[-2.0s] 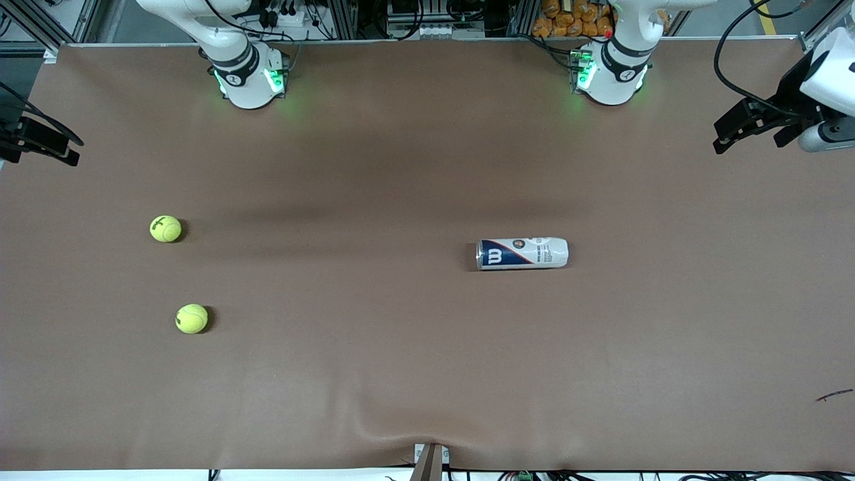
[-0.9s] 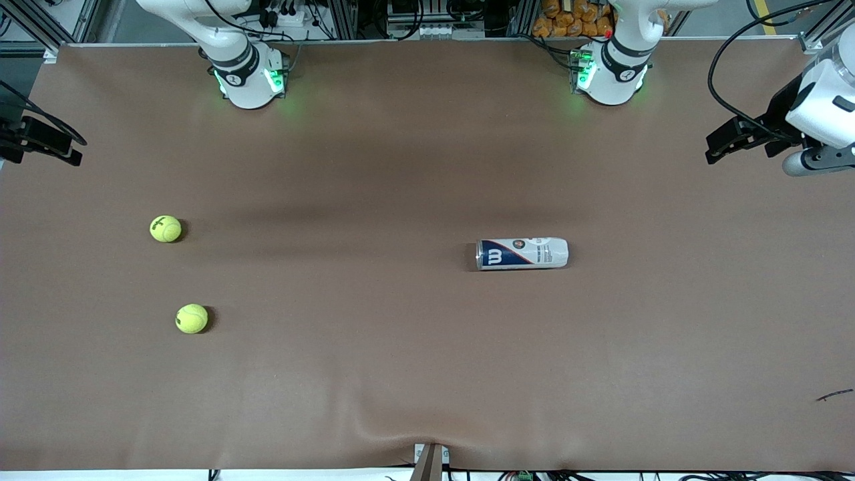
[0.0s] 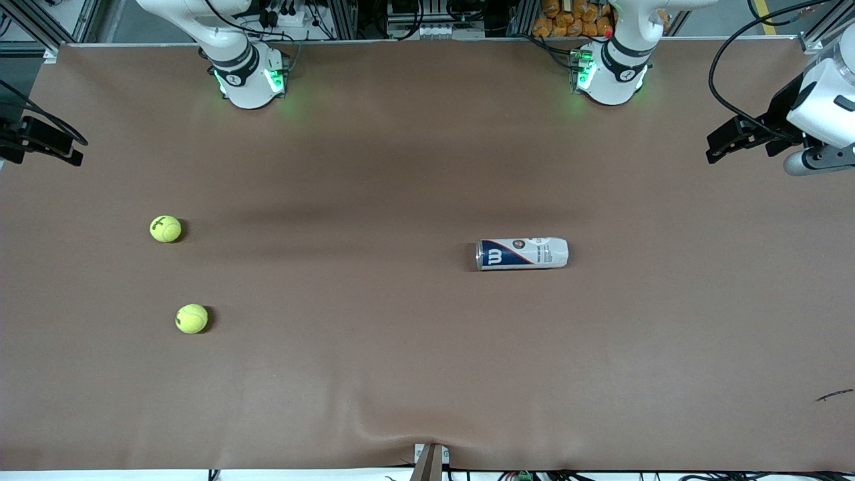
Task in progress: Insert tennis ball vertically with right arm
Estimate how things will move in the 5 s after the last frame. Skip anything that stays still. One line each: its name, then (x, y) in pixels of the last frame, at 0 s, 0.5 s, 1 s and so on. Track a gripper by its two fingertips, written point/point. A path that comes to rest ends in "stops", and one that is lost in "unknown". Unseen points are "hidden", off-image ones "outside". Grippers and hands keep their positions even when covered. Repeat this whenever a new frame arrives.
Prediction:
robot's left gripper: (711, 159)/(766, 151) (709, 163)/(764, 155) (709, 163)/(763, 155) (709, 163)/(763, 156) (693, 172)/(747, 165) (620, 180)/(672, 183) (559, 199)/(601, 212) (532, 218)/(559, 246) (536, 228)/(549, 262) (531, 231)/(537, 266) (525, 233)/(529, 267)
robot's right gripper: (25, 159)/(80, 161) (25, 159)/(80, 161) (27, 160)/(81, 163) (34, 166)/(87, 168) (29, 183)/(83, 185) (84, 238)/(132, 238) (125, 276)/(169, 276) (151, 288)/(190, 285) (159, 330)/(193, 306) (167, 337)/(197, 309) (173, 332)/(199, 304)

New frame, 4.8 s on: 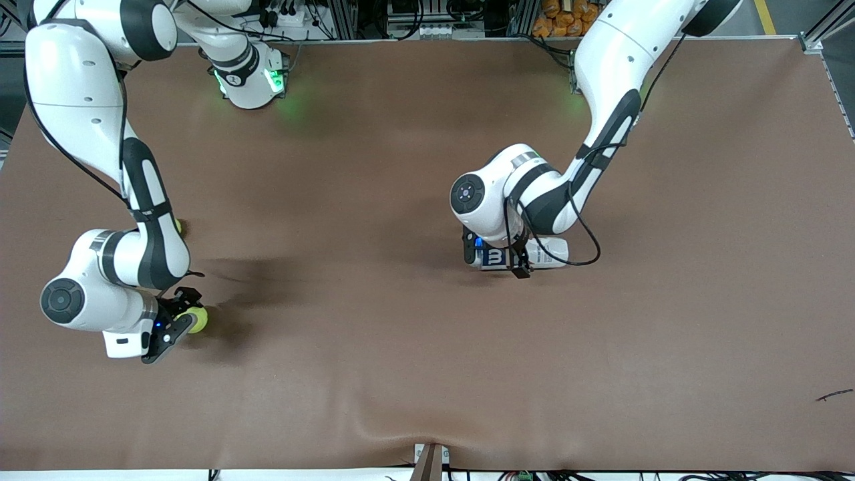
yellow tennis ball: (191, 318) (192, 318) (193, 318) (193, 319) (191, 323) (188, 328) (184, 333) (186, 329) (195, 322) (210, 312) (210, 284)
white and blue tennis ball can: (522, 253) (522, 253) (522, 253) (522, 253) (522, 253) (522, 254) (522, 254) (512, 258) (467, 268) (414, 275) (391, 272)
robot's left gripper: (526, 234)/(530, 269) (529, 231)/(532, 265) (529, 230)/(532, 264) (532, 236)/(535, 270) (533, 237)/(536, 270) (533, 238)/(537, 270) (533, 241)/(537, 268) (524, 245)/(529, 272) (474, 256)/(483, 282) (417, 268)/(432, 292) (371, 267)/(388, 291)
robot's right gripper: (170, 333)/(197, 305) (175, 331)/(201, 303) (187, 333)/(209, 303) (186, 333)/(209, 303) (186, 331)/(205, 305) (183, 332)/(198, 311) (175, 346)/(193, 324) (174, 343)/(195, 324) (185, 329)/(209, 315) (203, 317)/(227, 309) (191, 294)/(215, 292)

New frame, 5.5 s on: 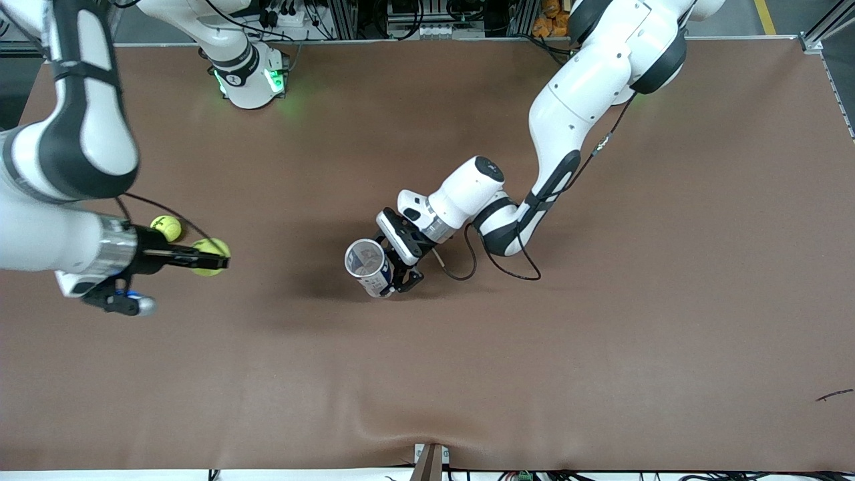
yellow tennis ball: (208, 257) (274, 256) (340, 255) (375, 256) (378, 260) stops
robot's right gripper: (199, 258)/(224, 263) (288, 239)/(310, 255) (346, 251)/(362, 272) (370, 247)/(386, 268) (363, 248)/(385, 279) (340, 255)/(364, 284) (254, 250)/(287, 272) (186, 235)/(219, 251) (155, 222)/(189, 234) (150, 219)/(178, 228) (157, 221)/(185, 230)

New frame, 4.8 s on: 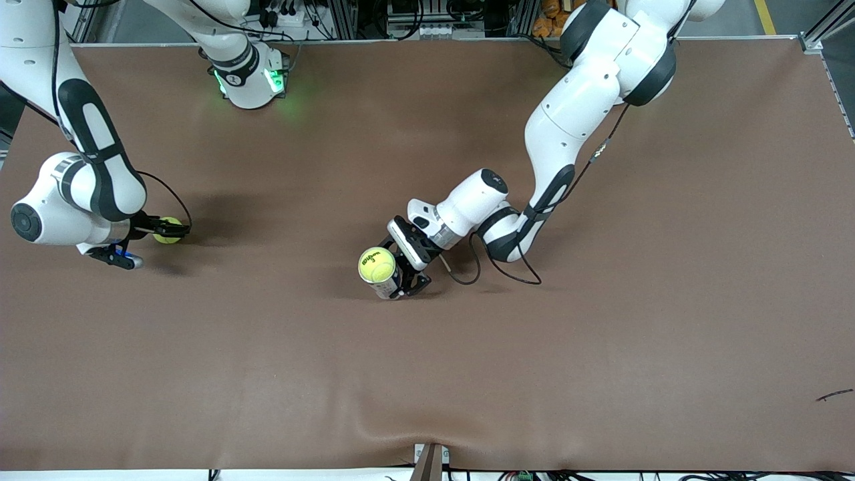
yellow tennis ball: (167, 230) (168, 232) (164, 248) (181, 259) (262, 258) (342, 257) (366, 262) (375, 266) (379, 270) stops
robot's right gripper: (158, 219)/(186, 228) (156, 225)/(182, 233) (154, 233)/(175, 238) (165, 261)/(188, 264) (250, 260)/(272, 270) (336, 250)/(356, 267) (367, 257)/(386, 275) (361, 253)/(387, 278) (358, 255)/(384, 280) (275, 271)/(309, 286) (147, 248)/(187, 252)

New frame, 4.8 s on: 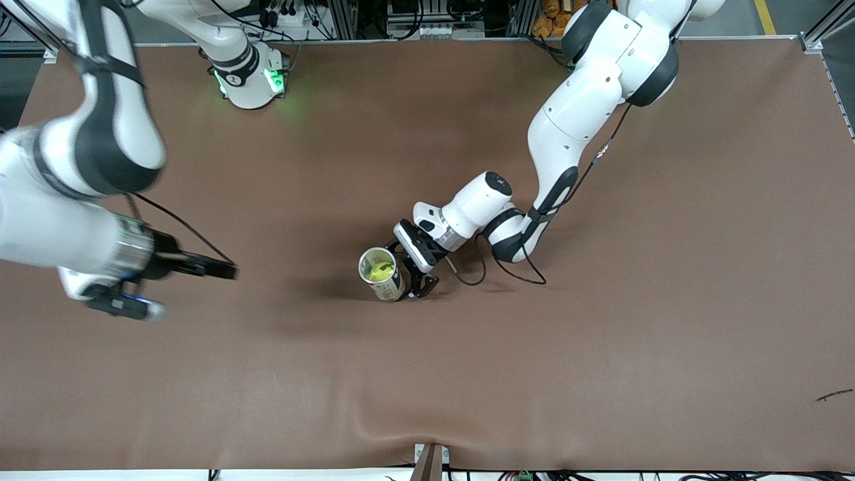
robot's left gripper: (381, 269)/(400, 298) (399, 262)/(419, 290) (437, 283)/(461, 309) (475, 330)/(509, 351) (532, 331)/(576, 347) (628, 266)/(681, 272) (709, 188)/(768, 186) (744, 167)/(803, 161) (726, 166)/(785, 161) (720, 160)/(778, 155) (730, 141)/(788, 135)
robot's right gripper: (197, 266)/(236, 274) (91, 217)/(134, 220) (38, 160)/(88, 161) (36, 152)/(89, 155) (32, 158)/(86, 159) stops

